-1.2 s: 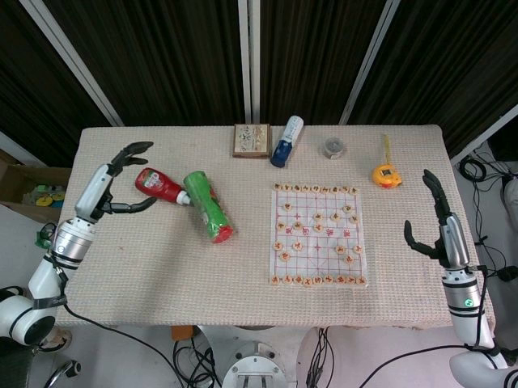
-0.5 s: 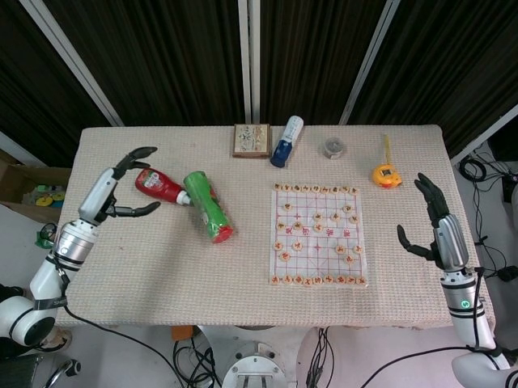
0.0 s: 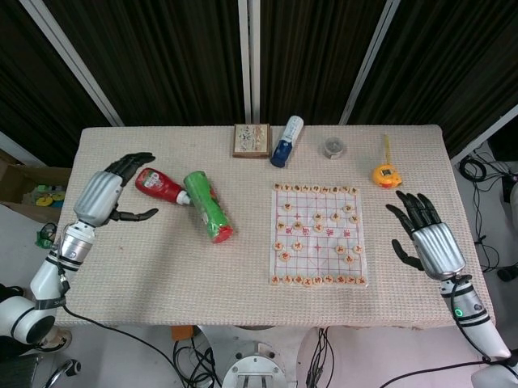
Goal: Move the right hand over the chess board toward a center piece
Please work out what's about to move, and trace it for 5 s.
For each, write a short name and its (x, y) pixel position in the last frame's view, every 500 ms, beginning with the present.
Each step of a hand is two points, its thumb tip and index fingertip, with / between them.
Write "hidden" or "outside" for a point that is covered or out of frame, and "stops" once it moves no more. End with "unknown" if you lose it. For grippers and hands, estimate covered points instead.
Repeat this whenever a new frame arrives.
round wooden chess piece: (349, 259) (349, 259) (349, 259) (349, 259) (349, 259) (349, 259) (349, 259) (349, 259) (349, 259) (350, 258) (337, 257)
left robot hand: (158, 209)/(155, 158) (157, 216)/(156, 168) (155, 218)/(154, 171) (153, 219)/(153, 172) (152, 221)/(152, 174) (150, 222)/(150, 175) (147, 222)/(148, 176) (145, 222)/(145, 176) stops
right robot hand: (393, 240)/(386, 205) (402, 270)/(384, 242) (382, 277)/(367, 255) (366, 272)/(355, 255) (358, 268)/(351, 254) (357, 266)/(354, 254) (356, 265)/(353, 251) (352, 266)/(349, 252) (349, 264)/(346, 253) (350, 264)/(346, 252) (337, 263)/(333, 252)

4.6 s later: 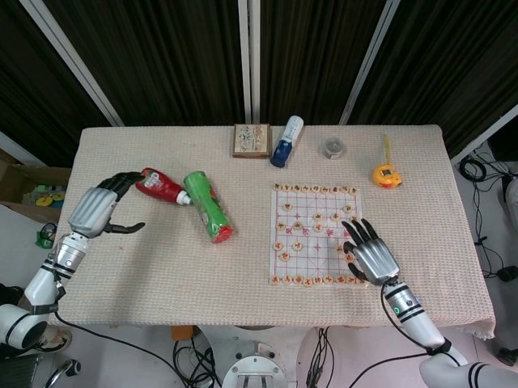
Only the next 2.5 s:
round wooden chess piece: (349, 258) (334, 257) (323, 257) (318, 257) stops
right robot hand: (349, 264)/(346, 252) (334, 263)/(330, 252) (323, 262)/(319, 252) (319, 262)/(315, 252) (319, 263)/(315, 252) (326, 262)/(315, 240)

